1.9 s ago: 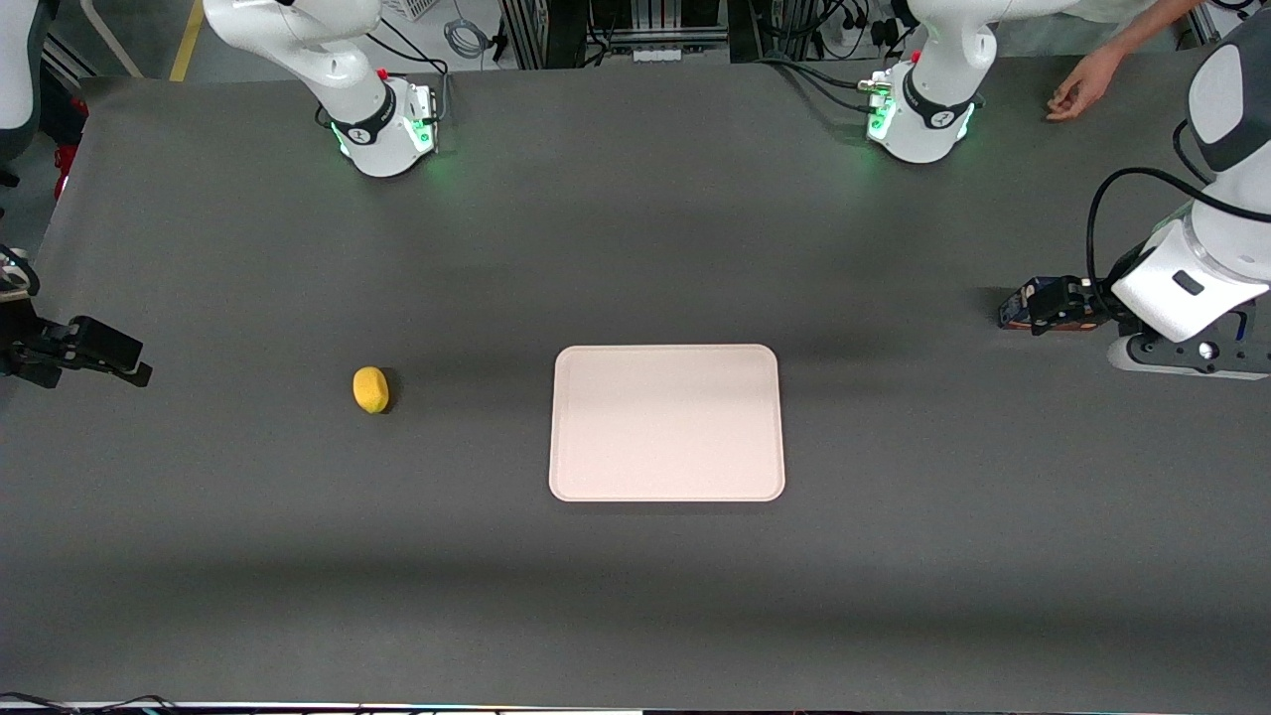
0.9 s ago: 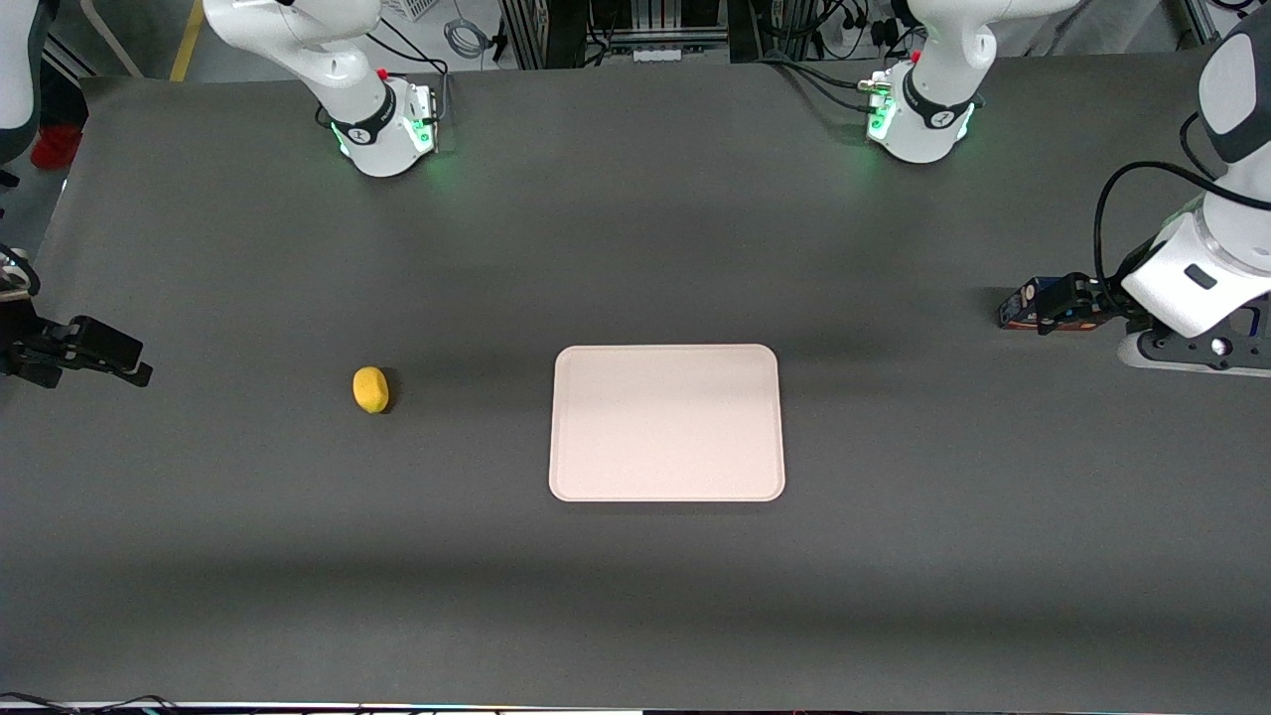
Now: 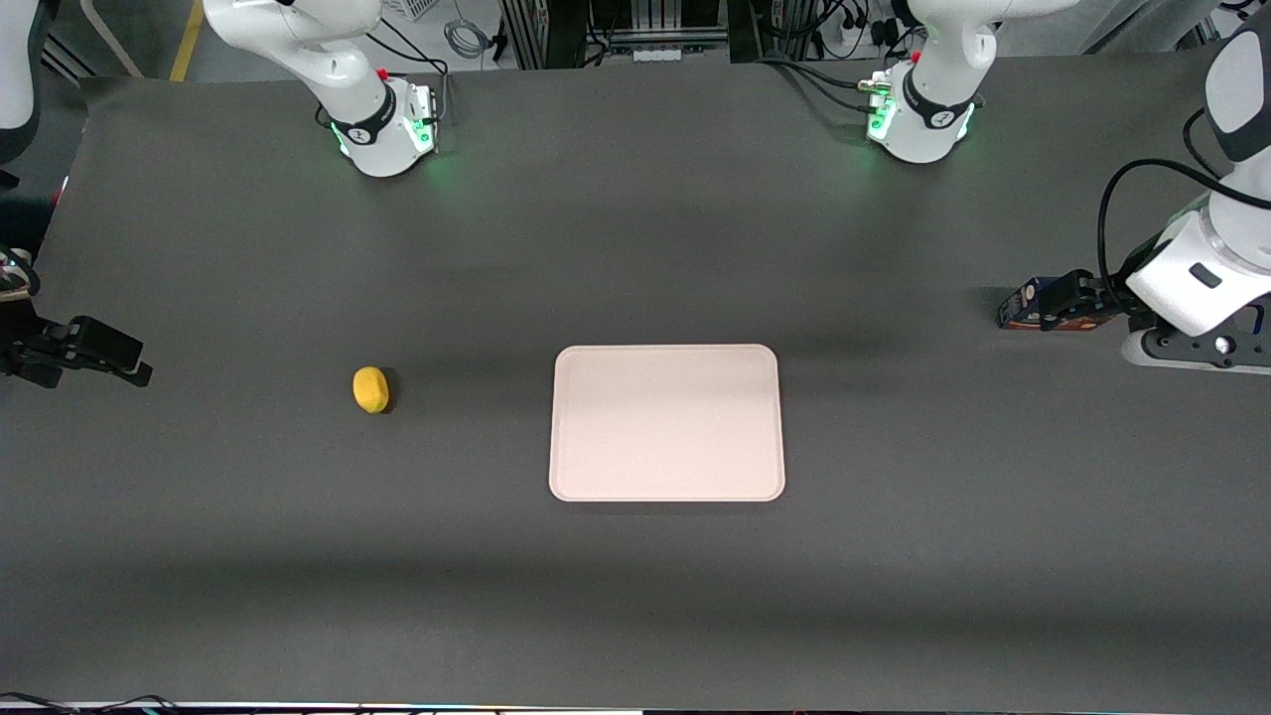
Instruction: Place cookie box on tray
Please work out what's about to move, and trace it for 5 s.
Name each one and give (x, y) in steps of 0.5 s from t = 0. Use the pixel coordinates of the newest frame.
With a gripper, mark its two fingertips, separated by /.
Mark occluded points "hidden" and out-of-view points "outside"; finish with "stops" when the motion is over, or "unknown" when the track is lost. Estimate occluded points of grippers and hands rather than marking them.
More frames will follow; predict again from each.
right gripper: (1041, 296)/(1045, 326) (1082, 292)/(1086, 318) (1138, 264)/(1138, 292) (1147, 274)/(1164, 329) (1145, 271)/(1172, 340) (1124, 260)/(1146, 322) (1110, 270)/(1126, 328) (1090, 278)/(1104, 334) (1087, 276)/(1101, 330) (1080, 279)/(1094, 331) (1070, 285)/(1083, 335)

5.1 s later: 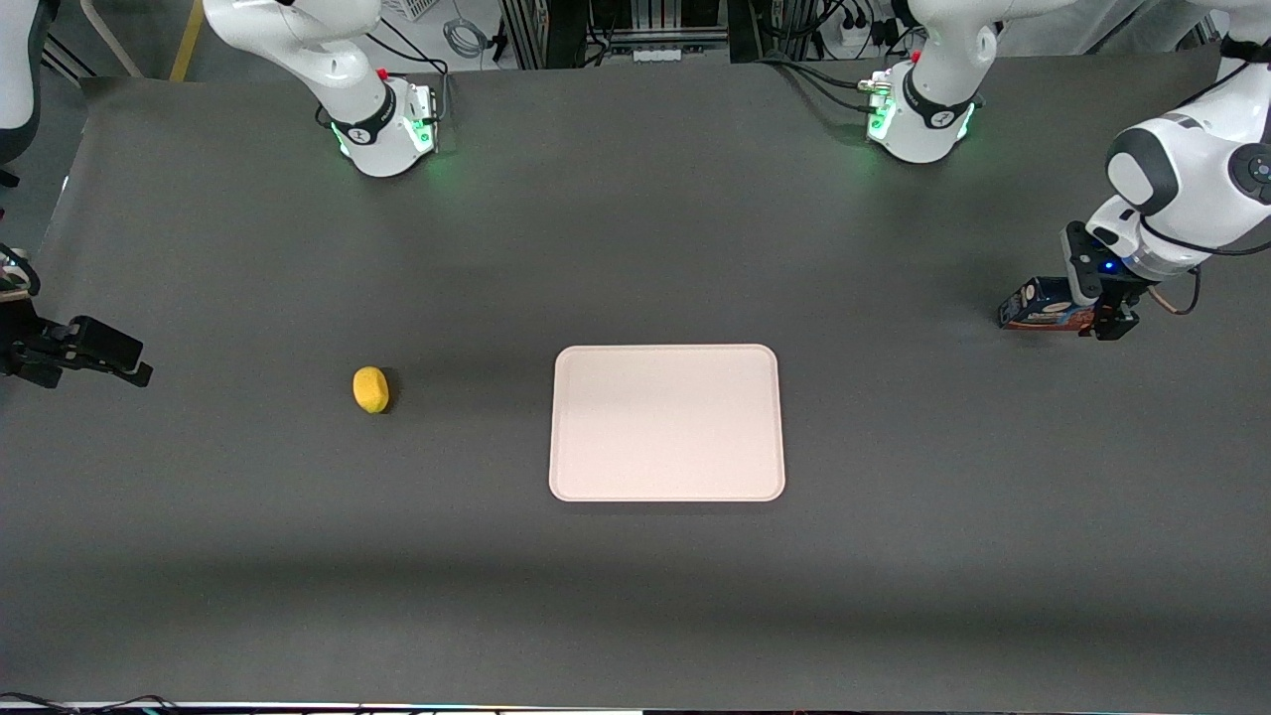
blue cookie box: (1068, 304) (1068, 306) (1068, 314) (1094, 330) (1132, 324) (1135, 328) (998, 322) (838, 300) (771, 352) (753, 377) (751, 396)
right gripper: (1068, 286)/(1080, 336) (1070, 290)/(1078, 330) (1074, 296)/(1078, 324) (1108, 310)/(1112, 338) (1168, 302)/(1174, 332) (1175, 294)/(1188, 325) (1012, 283)/(1036, 304) (828, 276)/(860, 285) (759, 343)/(789, 349) (740, 372)/(770, 376) (737, 393)/(767, 397)

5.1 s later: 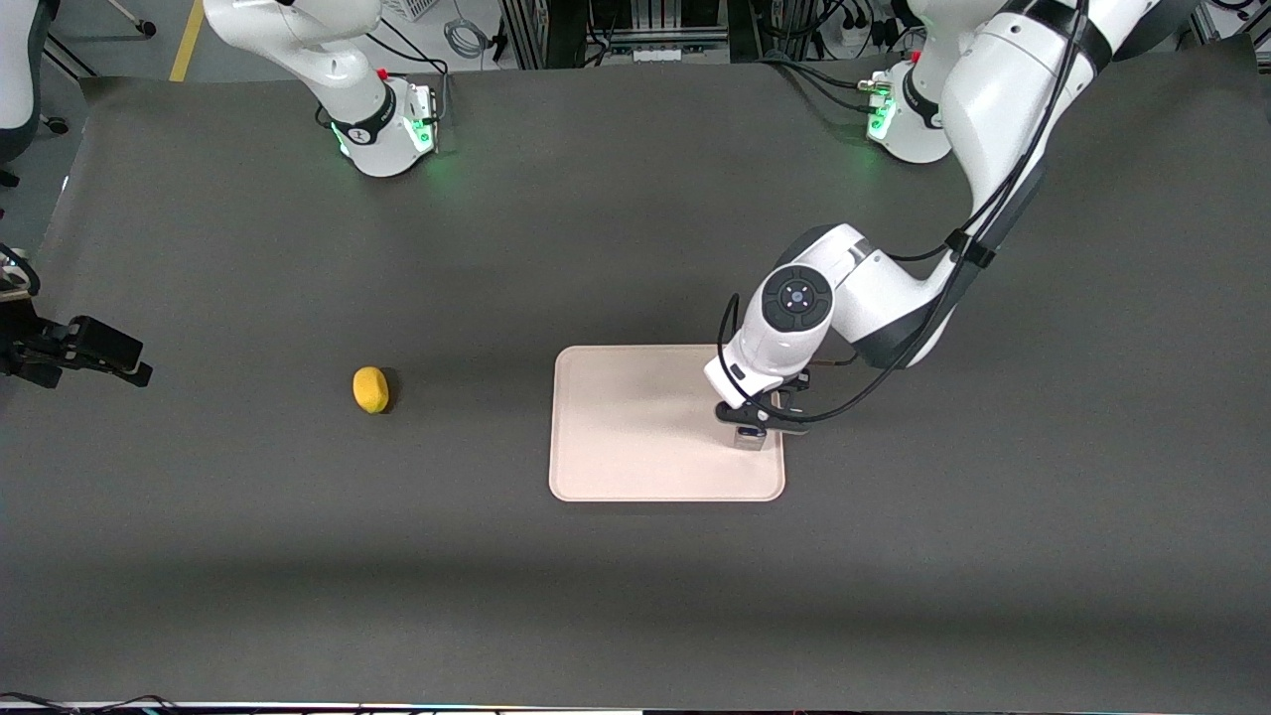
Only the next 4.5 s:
right gripper: (737, 397)/(767, 401) (749, 407)/(778, 411) (749, 407)/(778, 411) (719, 395)/(788, 411) (717, 403)/(792, 417) (843, 367)/(887, 393) (1017, 311)/(1023, 341) (1089, 293)/(1092, 323) (1066, 312)/(1070, 340) (1057, 314)/(1061, 342)

